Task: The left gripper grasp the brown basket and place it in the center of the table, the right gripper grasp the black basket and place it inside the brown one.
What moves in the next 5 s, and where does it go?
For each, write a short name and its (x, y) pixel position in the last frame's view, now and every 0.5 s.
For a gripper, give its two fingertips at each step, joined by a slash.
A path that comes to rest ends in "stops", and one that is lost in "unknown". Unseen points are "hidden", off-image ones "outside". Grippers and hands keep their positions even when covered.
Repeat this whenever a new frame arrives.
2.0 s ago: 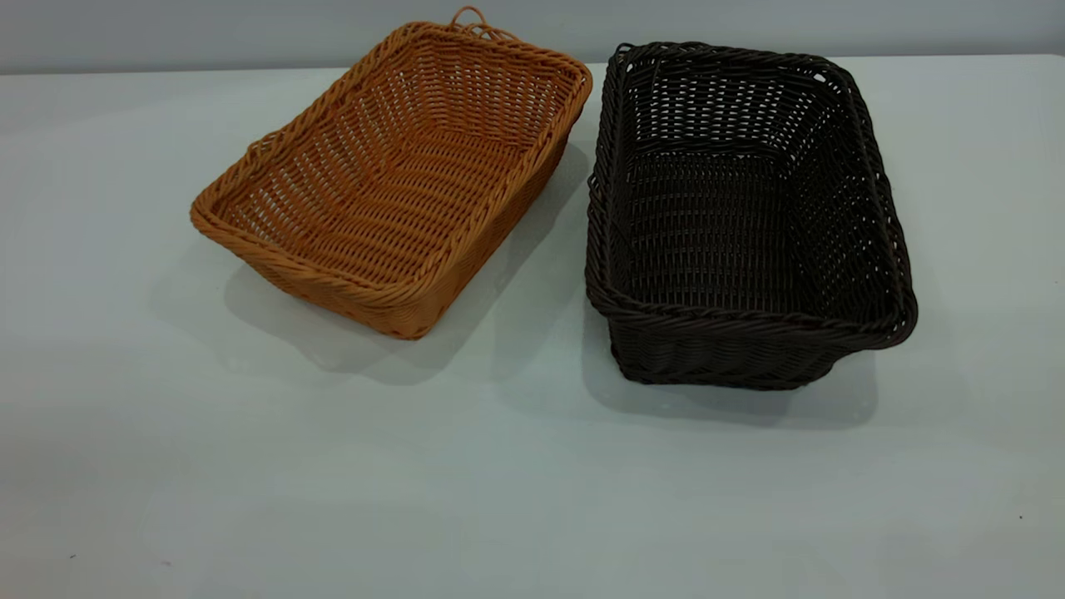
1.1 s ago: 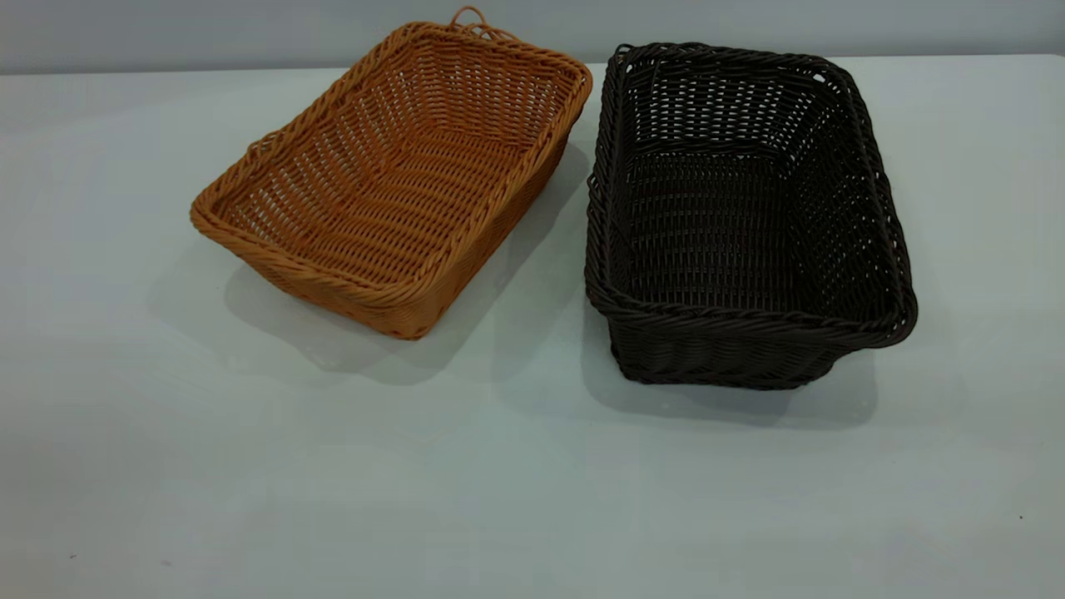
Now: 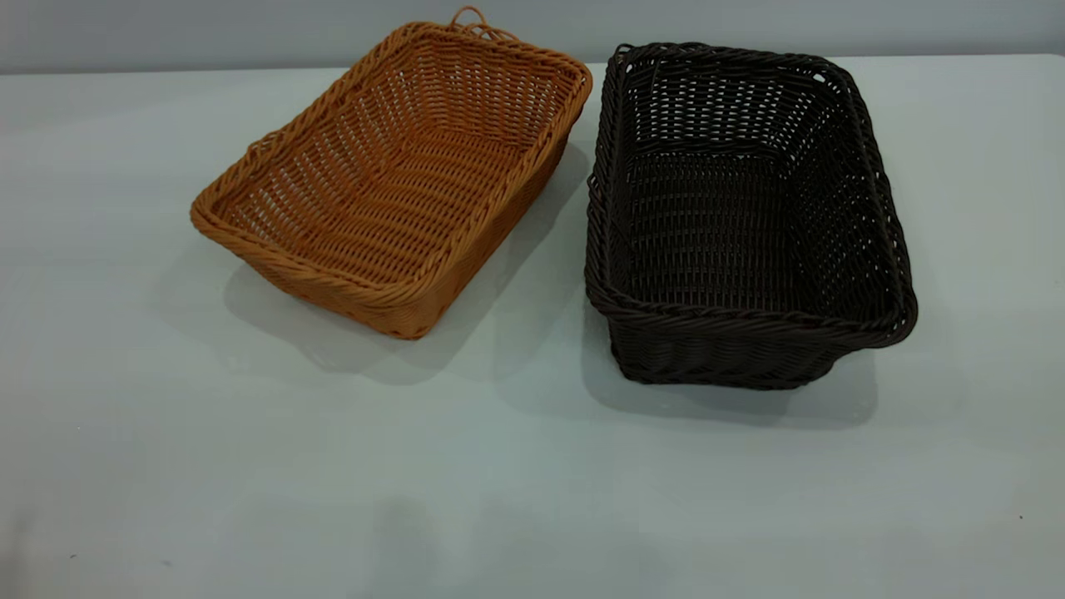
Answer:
brown wicker basket: (396, 180) (396, 180) (396, 180) (396, 180) (396, 180) (393, 152) (388, 116) (379, 85) (379, 83) (378, 85) (374, 122)
black wicker basket: (744, 216) (744, 216) (744, 216) (744, 216) (744, 216) (744, 216) (744, 216) (744, 216) (743, 216) (729, 209) (810, 131)
robot's left gripper: outside outside outside (242, 46)/(291, 60) (295, 121)/(339, 136) (322, 153)/(344, 160) (319, 70)/(327, 72) (298, 13)/(306, 16) (300, 6)/(308, 9) (300, 6)/(308, 8) (289, 21)/(297, 25)
robot's right gripper: outside outside outside outside outside outside (884, 229)/(975, 308) (780, 266)/(836, 351) (700, 289)/(748, 366) (768, 320)/(799, 358) (947, 270)/(953, 278)

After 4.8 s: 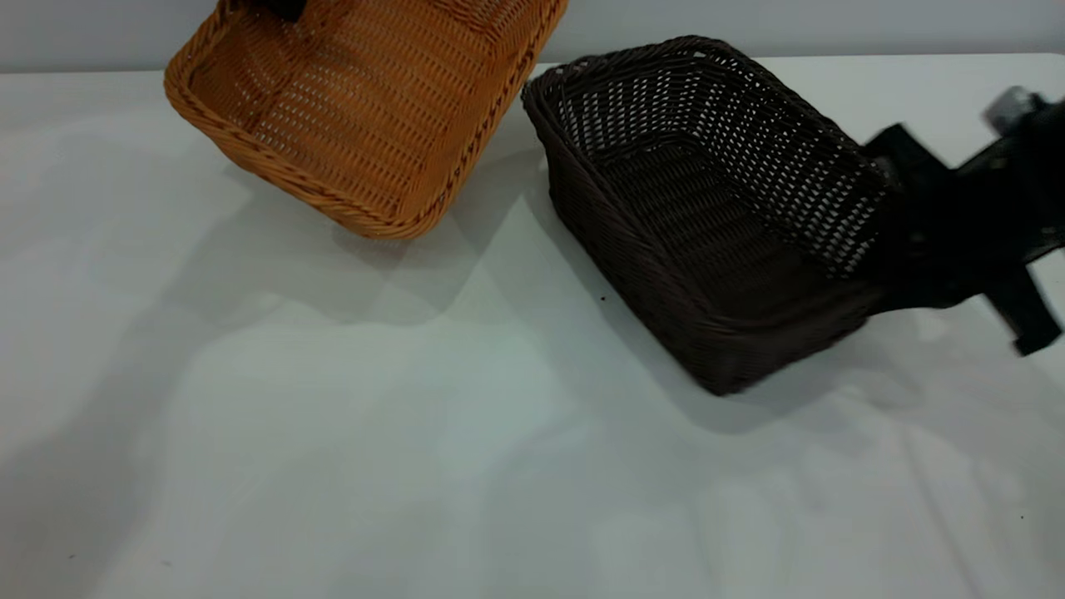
brown wicker basket: (369, 83) (379, 163) (517, 241) (522, 270) (526, 296) stops
black wicker basket: (719, 210) (908, 46) (952, 53) (938, 56) (924, 57) (812, 76) (603, 115) (517, 170) (529, 224) (529, 232) (529, 241)
robot's left gripper: (293, 7)/(301, 10) (329, 64)/(334, 69) (507, 147)/(506, 154) (534, 204)/(532, 220) (536, 167)/(539, 215) (375, 21)/(414, 45) (247, 22)/(290, 34) (247, 22)/(290, 34) (247, 22)/(290, 34) (244, 24)/(287, 37) outside
robot's right gripper: (840, 308)/(849, 319) outside outside outside outside (1044, 67)/(1049, 77) (790, 110)/(798, 118) (725, 150)/(734, 155) (728, 195)/(737, 200) (700, 168)/(735, 187) outside/(838, 14)

